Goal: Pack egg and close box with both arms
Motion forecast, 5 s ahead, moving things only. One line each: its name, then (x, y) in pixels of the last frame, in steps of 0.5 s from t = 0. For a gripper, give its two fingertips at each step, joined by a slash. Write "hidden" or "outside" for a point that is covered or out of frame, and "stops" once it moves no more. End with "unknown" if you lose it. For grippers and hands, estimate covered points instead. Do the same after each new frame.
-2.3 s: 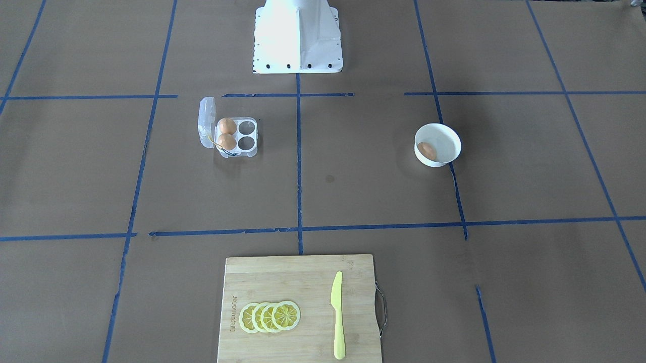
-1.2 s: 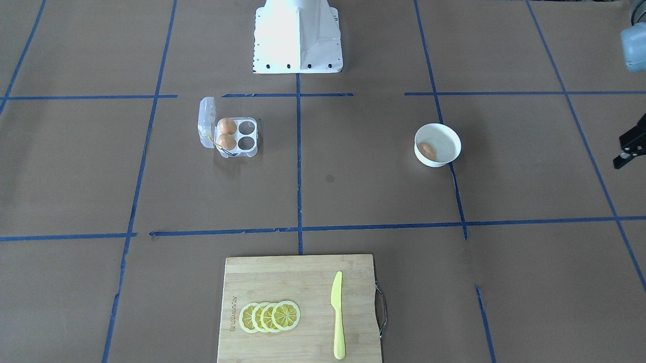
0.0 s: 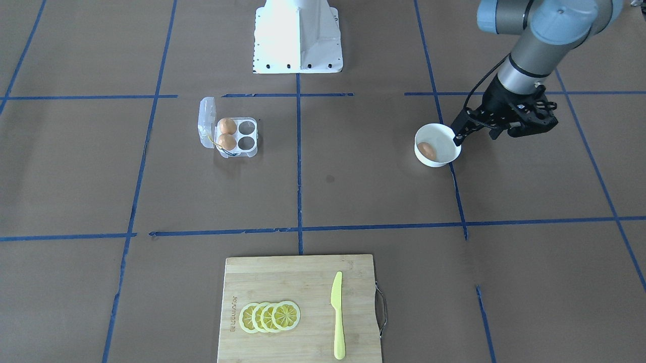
brown egg: (427, 151) (427, 151) (427, 151) (427, 151) (429, 152) (431, 152) (433, 153) (437, 153) (441, 153) stops
robot's left gripper: (491, 138)/(457, 144) (462, 133)/(436, 139) (452, 136)/(426, 142) (452, 141)/(426, 148) (449, 145)/(423, 151) (446, 144)/(421, 150) (447, 145)/(422, 151) (447, 146)/(424, 152) stops

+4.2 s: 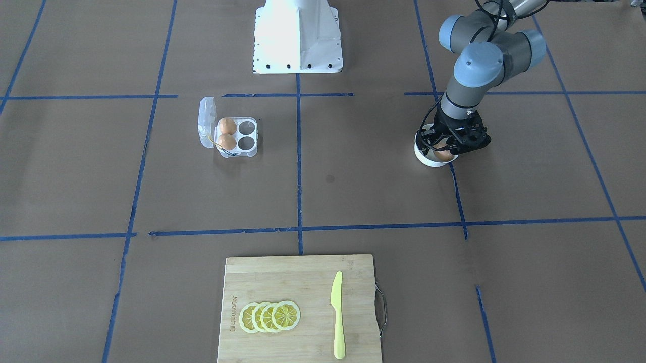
brown egg: (443, 153) (443, 153) (443, 153) (443, 153) (443, 153) (443, 153) (444, 149) (404, 140) (364, 131) (307, 133) (270, 137)
robot's left gripper: (447, 147)/(425, 153) (449, 148)/(427, 154) (449, 149)/(427, 154) (449, 149)/(429, 155) (449, 151)/(431, 156) (448, 151)/(432, 156) (449, 147)/(434, 151) (450, 133)/(433, 136) (383, 133)/(365, 133) (307, 135)/(290, 131) (267, 144)/(250, 139)

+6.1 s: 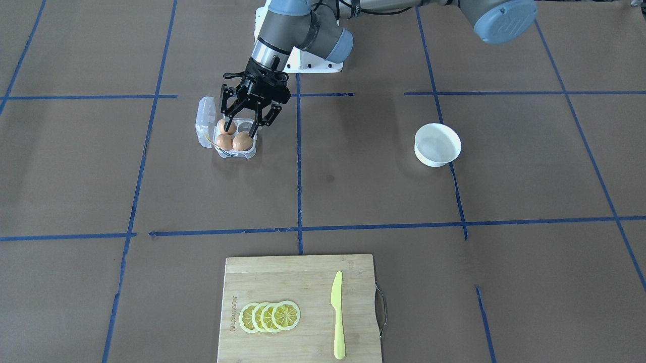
robot's left gripper: (249, 138)/(228, 132) (269, 140)/(234, 129) (335, 153)/(296, 145) (457, 163)/(410, 160) (567, 165)/(510, 163) (600, 167)/(538, 165) (607, 168)/(546, 165) (601, 158)/(549, 153) outside/(600, 154) outside outside
robot's right gripper: outside outside outside (87, 134)/(67, 136) (160, 123)/(160, 123) (215, 116)/(215, 116) (273, 111)/(273, 111) (294, 103)/(267, 112) (211, 128)/(168, 136) (54, 158)/outside outside

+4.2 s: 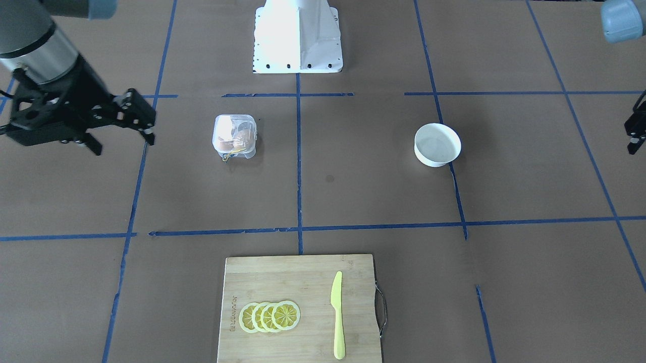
robot's left gripper: outside/(634, 151) outside outside outside outside outside outside outside outside outside outside
robot's right gripper: (150, 143)/(102, 153) outside outside outside outside outside outside outside outside outside outside

